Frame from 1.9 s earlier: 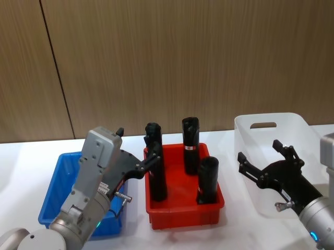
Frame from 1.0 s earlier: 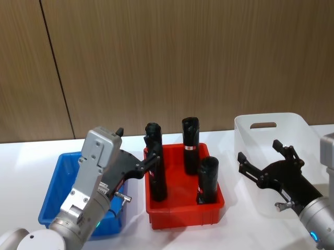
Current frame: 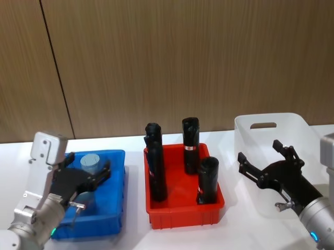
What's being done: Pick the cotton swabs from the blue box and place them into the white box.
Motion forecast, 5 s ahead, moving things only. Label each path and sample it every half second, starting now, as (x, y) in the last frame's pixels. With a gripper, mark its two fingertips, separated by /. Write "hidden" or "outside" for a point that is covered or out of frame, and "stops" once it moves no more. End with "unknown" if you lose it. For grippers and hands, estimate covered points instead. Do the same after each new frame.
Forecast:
cotton swab jar with blue lid: (85, 197) (85, 197) (85, 197) (85, 197) (85, 197) (85, 197) (90, 187) (96, 176) (101, 166) (122, 164) (141, 165)
robot's left gripper: (72, 158)/(105, 166) (57, 176)/(89, 181) (55, 184)/(87, 188) (59, 188)/(89, 191) (64, 190)/(93, 193) (68, 190)/(93, 192) (72, 186)/(91, 189) (76, 168)/(95, 175) (90, 154)/(108, 165) (109, 149)/(125, 163) (130, 149)/(142, 163)

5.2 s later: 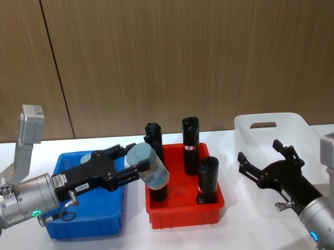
cotton swab jar with blue lid: (148, 166) (150, 171) (150, 172) (150, 173) (150, 173) (150, 173) (150, 173) (150, 173) (150, 173) (150, 173) (147, 174)
robot's left gripper: (135, 150)/(146, 164) (137, 154)/(147, 168) (137, 156)/(147, 169) stops
robot's right gripper: (240, 154)/(273, 142) (240, 154)/(274, 142) (235, 157)/(268, 143) (222, 168)/(251, 149) (204, 182)/(227, 157) (185, 190)/(205, 162) (170, 192)/(189, 163) (156, 193)/(174, 162) (145, 194)/(162, 163) (139, 194)/(153, 167) (139, 191)/(149, 171)

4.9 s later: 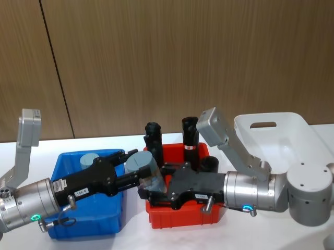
cotton swab jar with blue lid: (147, 174) (149, 171) (173, 153) (208, 134) (239, 130) (271, 126) (280, 172) (283, 185) (284, 186) hidden hidden
robot's left gripper: (137, 156)/(148, 171) (134, 153)/(149, 174) (134, 153)/(149, 174) (134, 153)/(149, 174) (134, 153)/(149, 174) (134, 153)/(149, 174) (134, 154)/(149, 174) (134, 153)/(149, 174) (136, 154)/(154, 174) (138, 154)/(160, 173) (136, 151)/(162, 169)
robot's right gripper: (139, 191)/(149, 171) (141, 188)/(151, 168) (165, 167)/(176, 150) (198, 144)/(212, 131) (230, 131)/(246, 121) (259, 132)/(276, 126) (268, 143)/(287, 138) (267, 144)/(294, 136) (261, 146)/(289, 137) (252, 150)/(281, 140) (244, 153)/(275, 141)

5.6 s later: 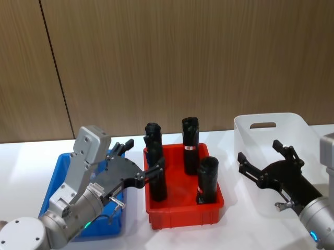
black roll of garbage bags: (208, 183) (208, 183) (208, 183) (208, 183) (208, 183) (208, 183) (208, 183) (208, 183) (206, 179) (210, 164) (229, 134)
robot's left gripper: (130, 144)/(160, 161) (124, 136)/(157, 152) (121, 133)/(155, 149) stops
robot's right gripper: (240, 154)/(273, 142) (240, 154)/(274, 142) (240, 154)/(274, 142) (235, 159)/(267, 146) (221, 169)/(250, 154) (209, 172)/(235, 156) (199, 174)/(223, 158) (194, 171)/(216, 157) (195, 165)/(209, 157) (198, 144)/(210, 138) (225, 107)/(236, 102)

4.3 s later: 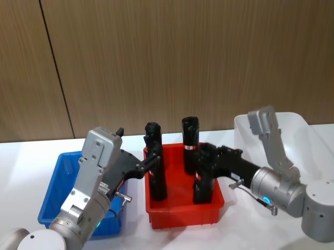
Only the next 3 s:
black roll of garbage bags: (205, 174) (220, 143) (251, 115) (273, 114) (283, 126) (291, 148) (279, 148)
robot's right gripper: (196, 154)/(208, 147) (213, 120)/(224, 114) (248, 88)/(260, 83) (268, 88)/(281, 84) (277, 104)/(289, 100) (278, 111)/(298, 106) (277, 112)/(306, 105)

